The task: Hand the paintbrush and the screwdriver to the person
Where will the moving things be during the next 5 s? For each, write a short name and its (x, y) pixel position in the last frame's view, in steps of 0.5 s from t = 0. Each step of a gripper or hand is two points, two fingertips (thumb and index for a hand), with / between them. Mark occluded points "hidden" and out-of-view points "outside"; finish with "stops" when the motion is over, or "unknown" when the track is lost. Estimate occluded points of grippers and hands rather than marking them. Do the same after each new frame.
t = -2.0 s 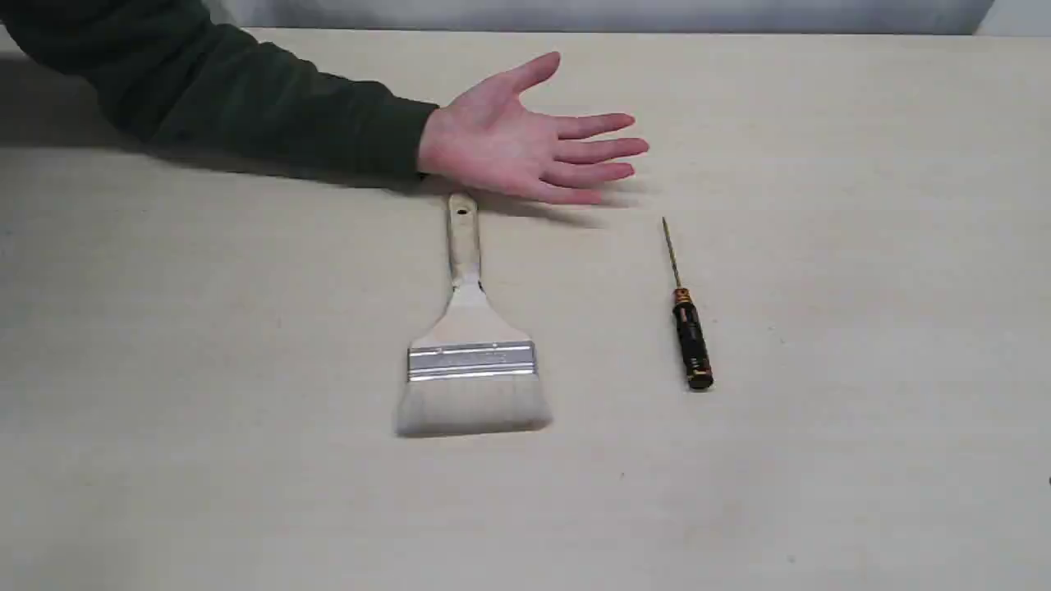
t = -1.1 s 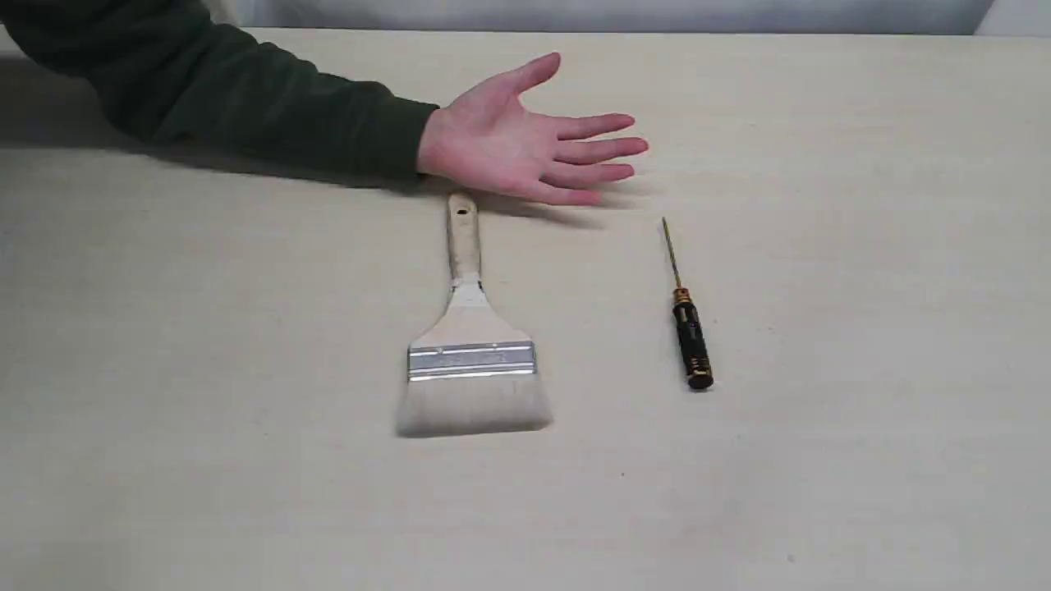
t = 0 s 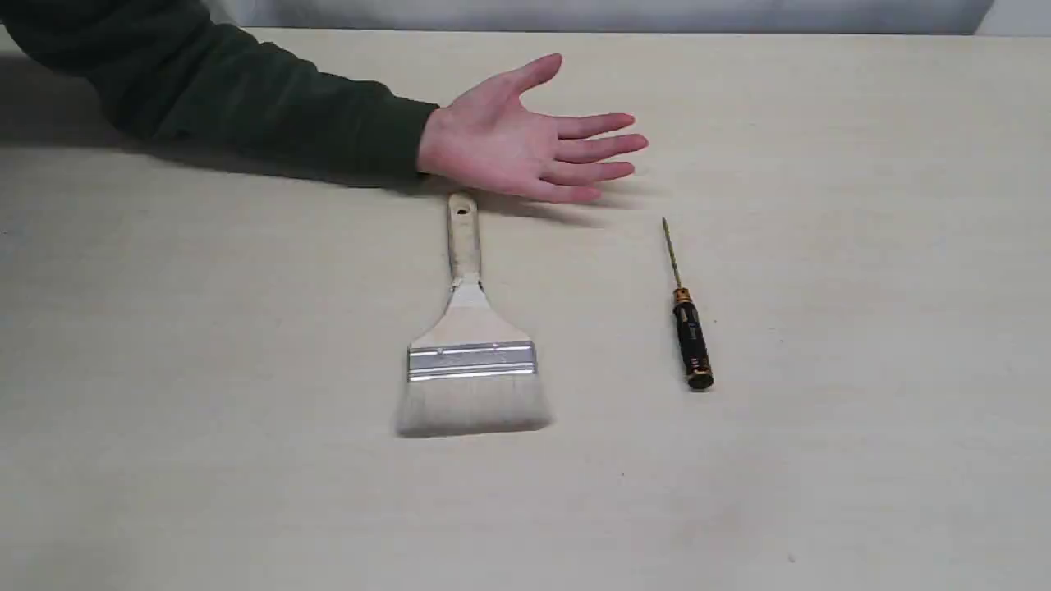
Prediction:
black-handled screwdriver: (688, 318) (688, 318) (688, 318) (688, 318) (687, 320) (680, 328) (678, 330) (632, 112) (534, 69) (539, 113) (535, 120)
human hand: (560, 57)/(632, 118) (560, 56)/(634, 117) (562, 56)/(636, 118) (562, 58)/(636, 120) (562, 59)/(636, 122) (563, 59)/(636, 122) (563, 59)/(636, 122) (563, 59)/(636, 123) (562, 61)/(636, 118) (558, 64)/(630, 114) (534, 59)/(587, 99)
robot's right gripper: outside outside (671, 204)/(723, 196) (652, 290)/(724, 280) (658, 343)/(723, 333) (656, 354)/(679, 346) (677, 363)/(701, 353) (618, 149)/(644, 142) (523, 98)/(546, 94) (534, 143)/(557, 139) (517, 85)/(587, 72)

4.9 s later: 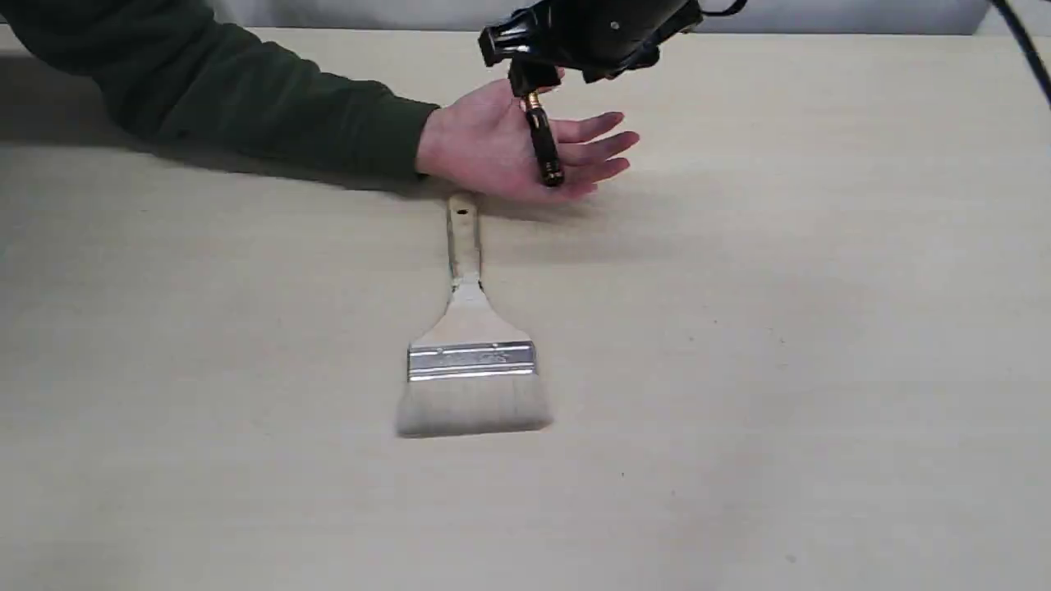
wide wooden paintbrush: (471, 335) (471, 335) (471, 335) (471, 335) (471, 335) (471, 335) (476, 337) (502, 346) (521, 329) (529, 167) (592, 123)
human hand: (558, 69)/(621, 115) (435, 17)/(451, 36) outside outside outside (571, 79)/(647, 123) (583, 74)/(660, 115) stops
robot's right gripper: (513, 93)/(582, 81) (478, 199)/(551, 178) (451, 257)/(511, 237) (432, 285)/(502, 266) (432, 303)/(502, 288) (441, 302)/(512, 287) (437, 313)/(507, 286) (461, 312)/(497, 295) (467, 309)/(503, 289) (473, 128)/(513, 106) (555, 87)/(592, 72)

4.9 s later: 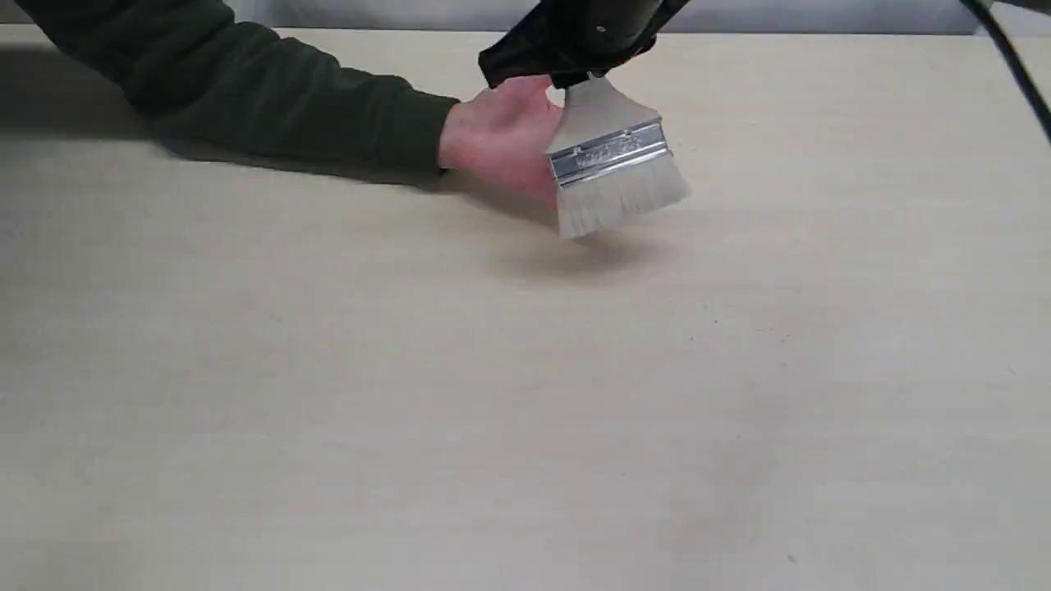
wide wooden paintbrush: (598, 118) (570, 141) (570, 140) (540, 112) (450, 118) (169, 335) (20, 405) (8, 425) (0, 432) (0, 421) (0, 420)
human hand: (580, 71)/(660, 123) (580, 72)/(660, 123) (581, 72)/(659, 122) (586, 69)/(603, 87) (552, 77)/(493, 161) (222, 361)/(276, 368) (16, 432)/(85, 412) outside outside outside outside
robot's right gripper: (551, 73)/(589, 56) (528, 105)/(563, 92) (517, 81)/(583, 58) (600, 68)/(626, 59) (713, 161)/(720, 158) (831, 301)/(838, 297) (879, 361)/(885, 354) (930, 357)/(937, 349) (917, 370)/(924, 362) (915, 372)/(923, 364) (989, 366)/(998, 362)

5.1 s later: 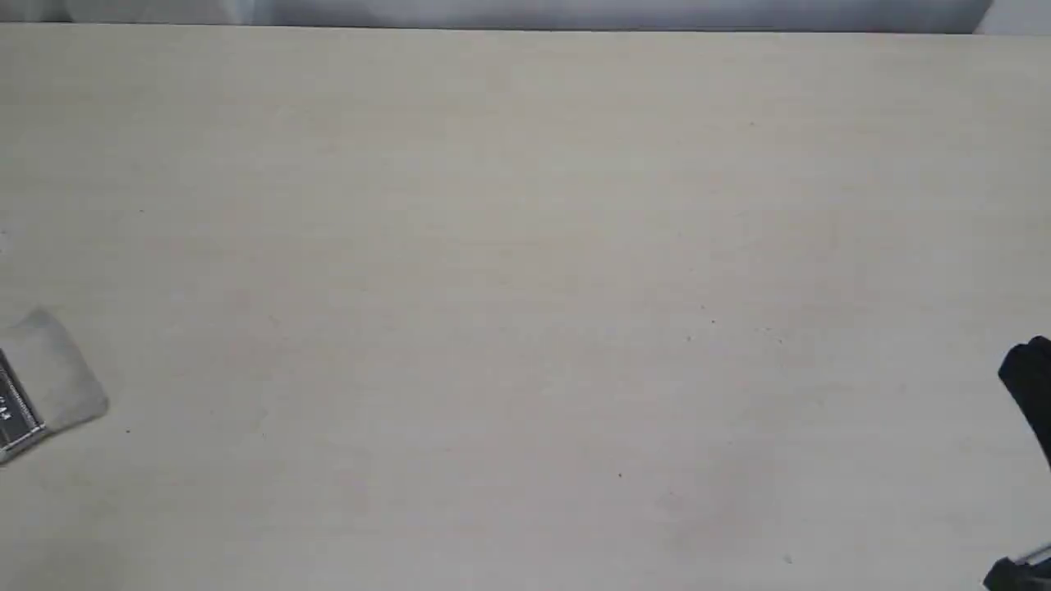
robot's right gripper: (1019, 362)/(1028, 358) outside outside outside outside stops

